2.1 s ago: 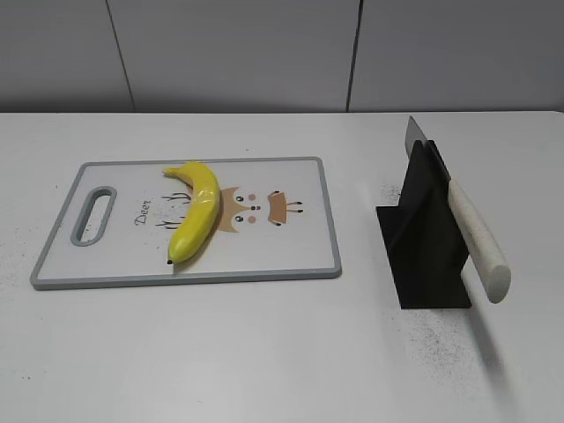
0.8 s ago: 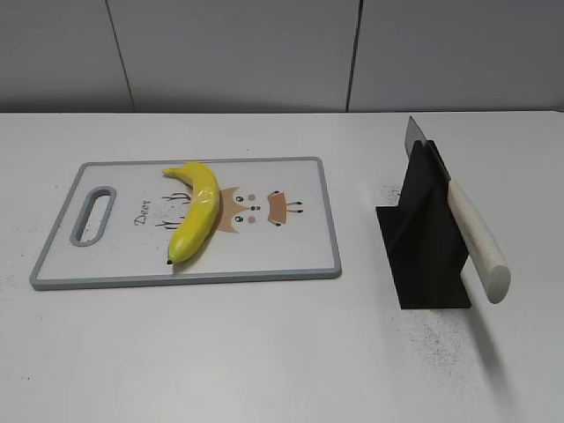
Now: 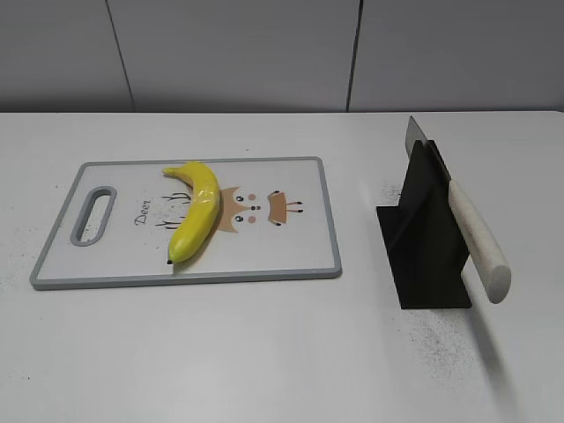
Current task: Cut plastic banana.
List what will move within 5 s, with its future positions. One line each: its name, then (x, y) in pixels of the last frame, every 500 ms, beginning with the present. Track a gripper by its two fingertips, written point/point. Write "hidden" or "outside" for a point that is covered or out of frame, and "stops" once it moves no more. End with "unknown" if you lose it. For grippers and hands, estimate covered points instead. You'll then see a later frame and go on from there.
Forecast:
knife with white handle: (455, 199) (455, 199) (455, 199) (455, 199) (449, 177) (438, 137) (427, 97) (379, 63) (304, 85) (241, 121) (231, 129)
robot's left gripper: outside outside outside outside outside outside outside outside outside (86, 61)/(89, 105) (140, 118)/(140, 153)
robot's right gripper: outside outside (480, 224)/(533, 219) (457, 267)/(495, 267) (467, 269)/(485, 270) (495, 200)/(514, 203) (496, 133)/(512, 131) (435, 106)/(444, 98) (381, 96)/(384, 87) (319, 137)/(318, 127) (307, 139)/(305, 129)

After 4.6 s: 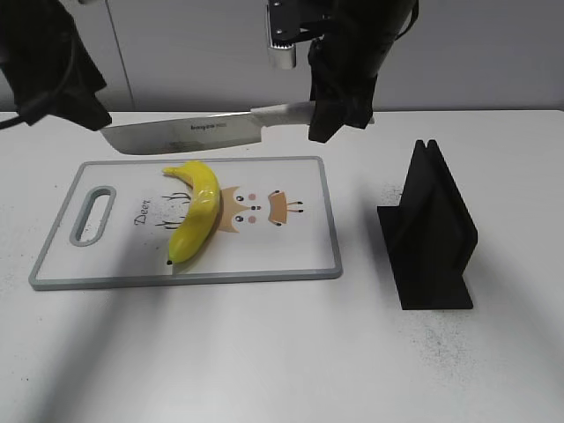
knife with white handle: (234, 126) (230, 130) (229, 142) (241, 183) (227, 127) (221, 102) (249, 91) (302, 74) (350, 87) (390, 120) (431, 154)
robot's left gripper: (114, 86)/(114, 129) (142, 127)/(143, 150) (153, 152)/(153, 153) (173, 195)/(173, 196) (156, 137)/(156, 138) (141, 98)/(142, 108) (110, 1)/(138, 37) outside/(7, 21) outside outside outside
robot's right gripper: (315, 140)/(313, 130) (305, 143)/(303, 133) (304, 159)/(302, 150) (311, 210)/(309, 202) (308, 148)/(307, 138) (308, 119)/(307, 108) (311, 118)/(313, 109) (337, 104)/(348, 99) (381, 136)/(395, 134) (417, 194)/(432, 192) (452, 210)/(469, 208)

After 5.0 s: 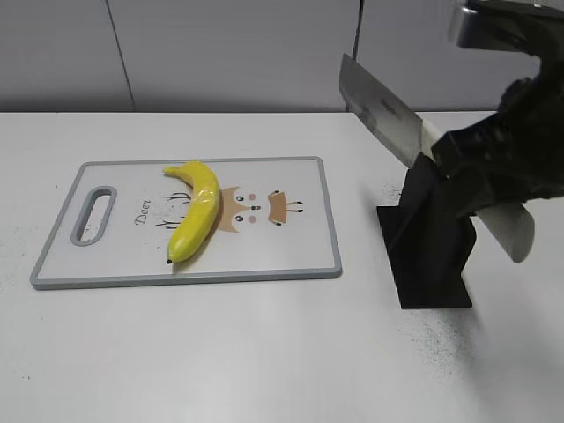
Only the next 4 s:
knife with white handle: (431, 154) (452, 168) (473, 182) (468, 200) (458, 209) stops
robot's right gripper: (452, 210)/(469, 208) (512, 227)/(531, 227) (517, 236)/(536, 237) (480, 259)/(498, 259) (458, 260)/(531, 259) outside outside stops

